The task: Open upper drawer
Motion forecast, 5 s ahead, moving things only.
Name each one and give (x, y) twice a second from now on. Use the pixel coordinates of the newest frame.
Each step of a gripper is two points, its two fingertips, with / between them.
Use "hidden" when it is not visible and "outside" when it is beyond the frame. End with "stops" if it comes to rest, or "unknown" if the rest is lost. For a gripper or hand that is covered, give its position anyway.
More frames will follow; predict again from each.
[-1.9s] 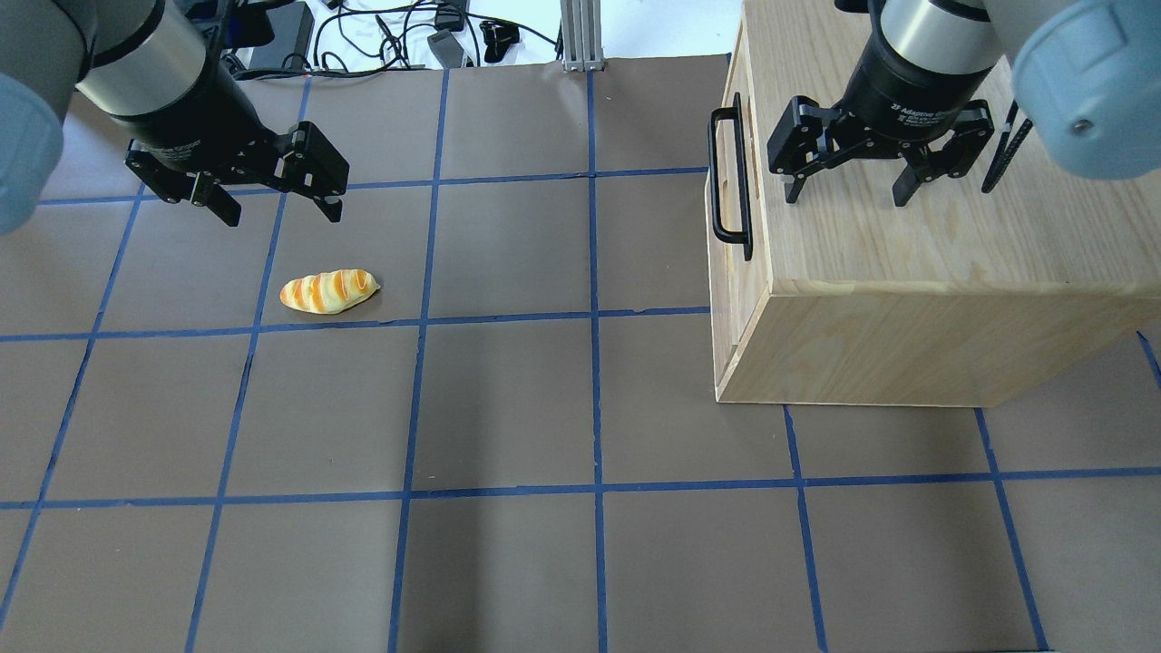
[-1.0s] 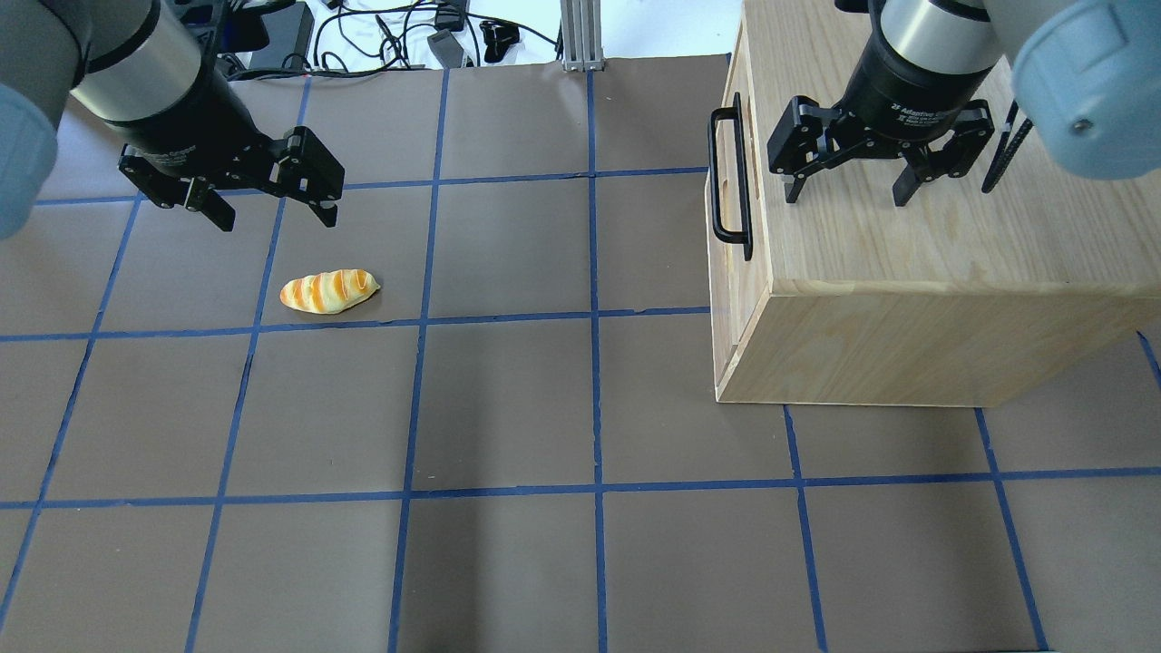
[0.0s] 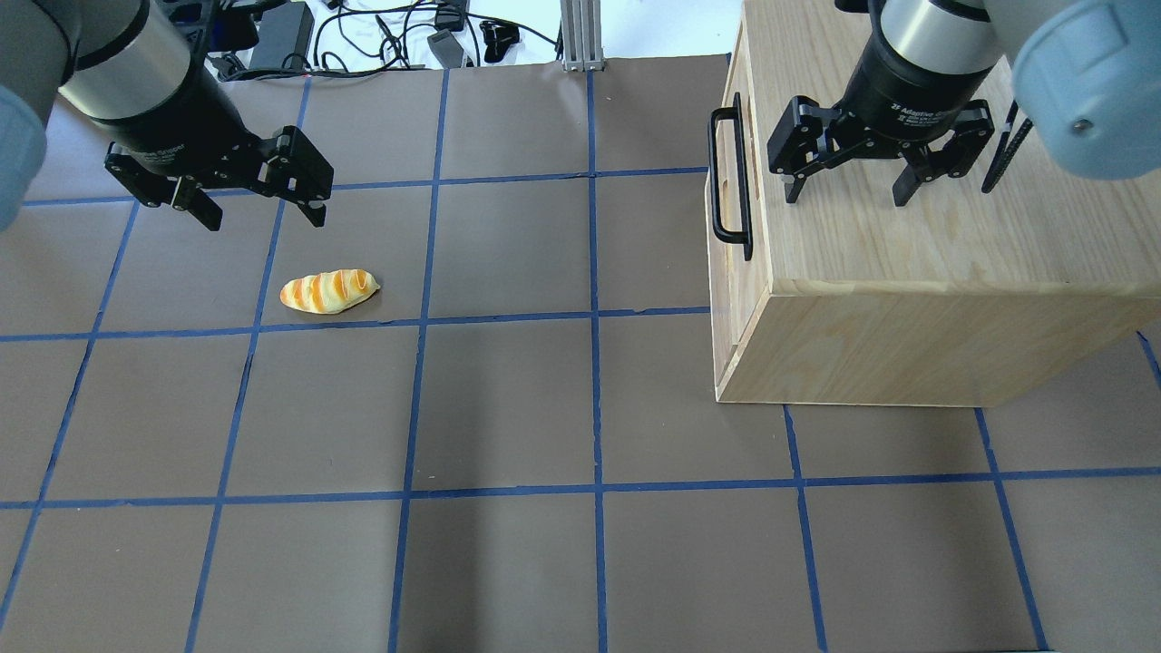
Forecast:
robot's left gripper: (223, 222)/(318, 218) (222, 224)/(316, 219) (253, 221)/(345, 211) (343, 205)/(428, 187) (432, 206)/(512, 180) (528, 194)/(605, 159) (592, 191)/(665, 154) (628, 195)/(702, 159) (642, 206)/(716, 171) (646, 213)/(720, 178) (647, 217)/(720, 183)

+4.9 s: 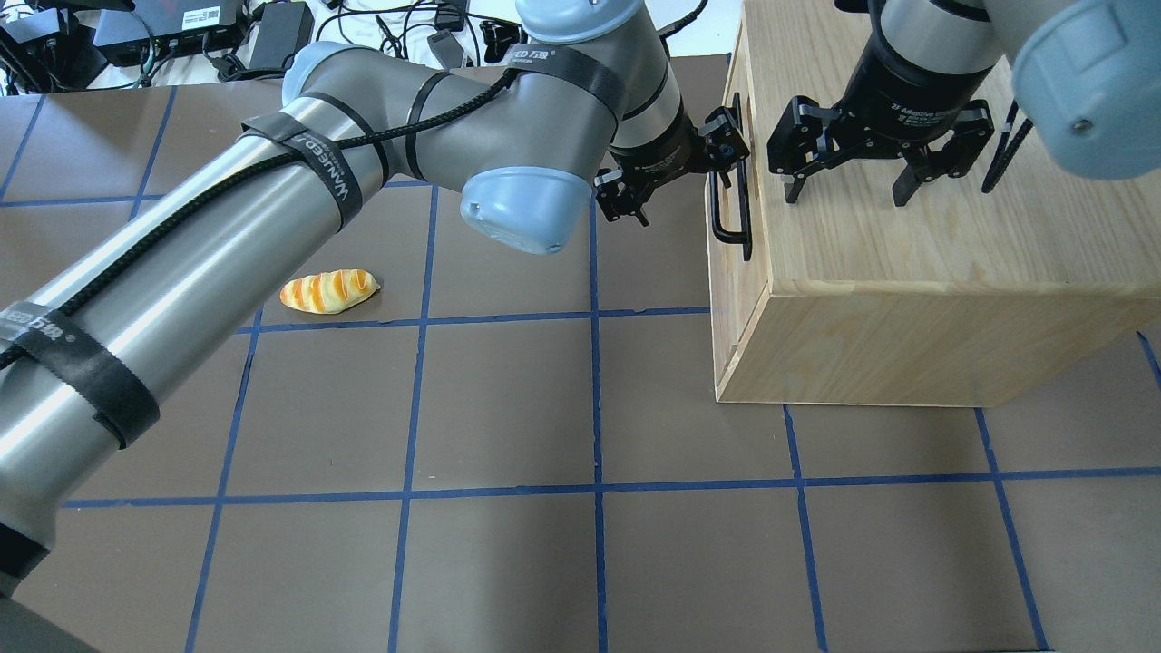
wooden drawer with black handle: (849, 181) (845, 181) (838, 181) (821, 181) (802, 181) (777, 181) (751, 182) (729, 182) (708, 183) (692, 183) (681, 183)
robot's left gripper: (647, 217)/(720, 183) (645, 217)/(718, 185) (635, 210)/(709, 181) (616, 204)/(691, 179) (597, 197)/(672, 175) (567, 189)/(642, 167) (545, 182)/(619, 161) (521, 176)/(595, 158) (504, 171)/(578, 151) (486, 164)/(559, 145) (481, 165)/(554, 146)

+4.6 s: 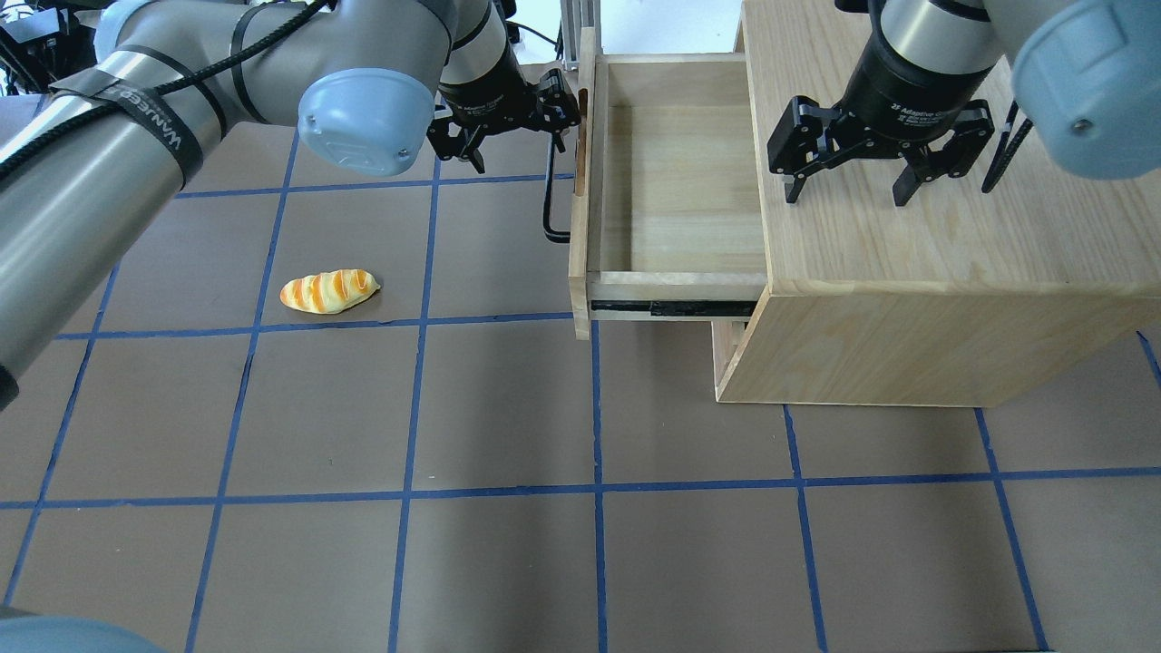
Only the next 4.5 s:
robot's left gripper: (484, 165)/(557, 145) (478, 164)/(552, 146) (464, 161)/(537, 142) (459, 158)/(533, 137) (440, 144)/(521, 122) (341, 121)/(429, 107) (188, 132)/(281, 129) (203, 171)/(293, 169) (219, 182)/(312, 182) (224, 202)/(318, 202)

